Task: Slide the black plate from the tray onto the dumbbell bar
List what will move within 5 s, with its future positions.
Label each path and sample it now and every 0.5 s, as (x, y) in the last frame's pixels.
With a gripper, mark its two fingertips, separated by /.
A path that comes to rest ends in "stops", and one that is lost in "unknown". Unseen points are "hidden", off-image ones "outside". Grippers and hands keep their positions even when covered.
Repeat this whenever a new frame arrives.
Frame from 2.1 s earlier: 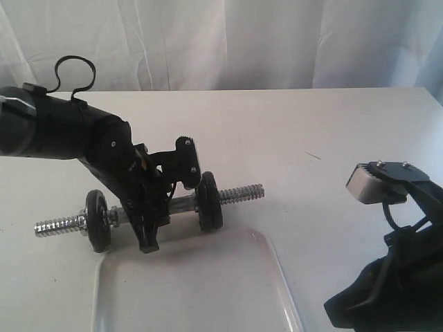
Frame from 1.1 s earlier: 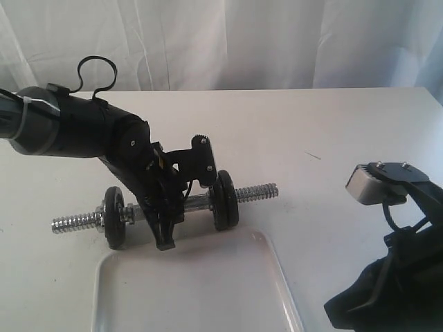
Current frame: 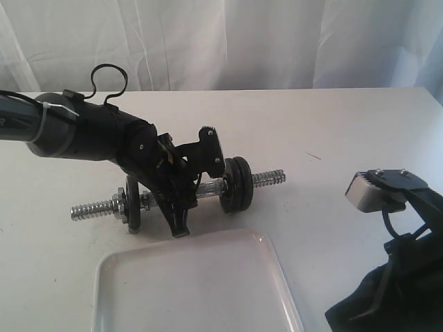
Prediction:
chrome dumbbell bar with plates: (181, 195) (179, 196) (178, 197) (176, 199) (173, 203) (171, 184) (170, 165) (168, 149) (168, 152) (169, 154) (169, 156)
black weight plate: (242, 184) (242, 185) (242, 187) (243, 188) (244, 191) (238, 173) (232, 156) (227, 141) (228, 144) (229, 146) (230, 148)
robot's left gripper: (191, 188)/(196, 206) (189, 190)/(194, 208) (187, 192)/(192, 211) (186, 193)/(192, 211) (182, 196)/(187, 215) (186, 160)/(196, 189) (200, 110)/(201, 112) (186, 135)/(187, 137) (185, 139)/(186, 141) (183, 140)/(184, 142) (180, 144)/(181, 146)

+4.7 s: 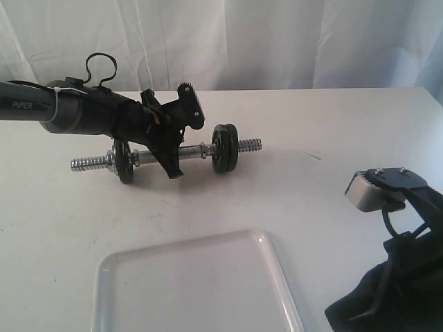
chrome dumbbell bar with plates: (169, 155) (169, 156) (169, 157) (169, 158) (169, 158) (169, 158) (169, 155) (168, 152) (169, 154) (170, 167) (170, 180)
black weight plate: (230, 147) (231, 148) (231, 150) (232, 150) (232, 151) (232, 150) (230, 148) (229, 145) (230, 147) (235, 159) (240, 172)
robot's left gripper: (182, 141)/(183, 143) (180, 144)/(181, 146) (180, 144)/(181, 146) (180, 144)/(181, 146) (179, 143)/(180, 144) (179, 143)/(180, 144) (181, 138)/(182, 140) (180, 140)/(181, 142) (178, 142)/(179, 144) (183, 151)/(184, 153) (185, 143)/(186, 145)

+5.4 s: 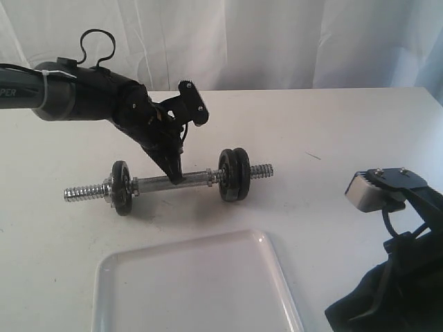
chrome dumbbell bar with plates: (171, 183) (170, 179) (170, 182) (171, 184) (170, 178) (170, 170) (170, 160) (170, 158) (170, 164) (170, 184) (170, 199)
black weight plate: (241, 174) (240, 171) (240, 173) (241, 175) (239, 169) (236, 162) (234, 153) (234, 150) (236, 157) (243, 176) (247, 190)
robot's left gripper: (181, 151)/(182, 153) (186, 166)/(187, 168) (185, 171)/(186, 173) (187, 168)/(188, 170) (191, 150)/(192, 152) (168, 147)/(169, 149) (179, 127)/(180, 129) (180, 143)/(181, 145) (179, 150)/(180, 152) (184, 168)/(185, 170) (188, 174)/(189, 176)

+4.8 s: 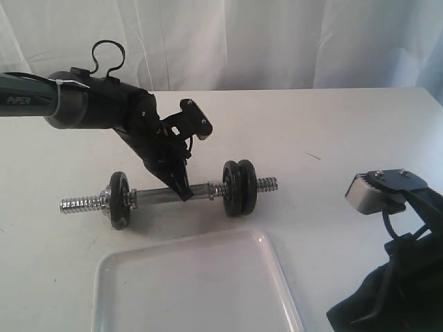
chrome dumbbell bar with plates: (170, 195) (169, 204) (167, 210) (167, 210) (166, 210) (166, 207) stops
black weight plate: (246, 187) (248, 194) (250, 196) (249, 195) (249, 194) (247, 192) stops
robot's left gripper: (181, 176)/(182, 178) (189, 193)/(190, 195) (186, 199)/(187, 201) (187, 198)/(188, 200) (188, 194)/(189, 196) (189, 184)/(190, 186) (188, 183)/(189, 185) (189, 180)/(190, 181) (189, 176)/(191, 177) (182, 162)/(183, 164) (157, 131)/(159, 133)

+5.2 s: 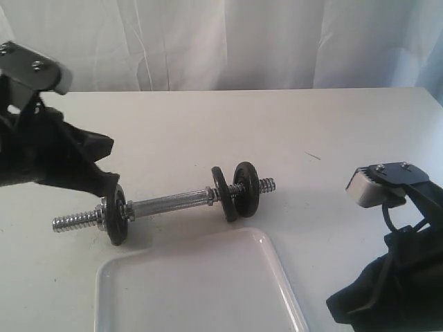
robot's left gripper: (120, 140)/(122, 141) (2, 189)/(5, 190) outside outside outside outside outside outside/(2, 204) (11, 261)/(14, 263) outside outside
robot's right gripper: (331, 312)/(331, 312) (331, 312)/(331, 312) (331, 310)/(331, 310) (397, 223)/(397, 223) (432, 261)/(432, 261) (441, 272)/(441, 272) stops

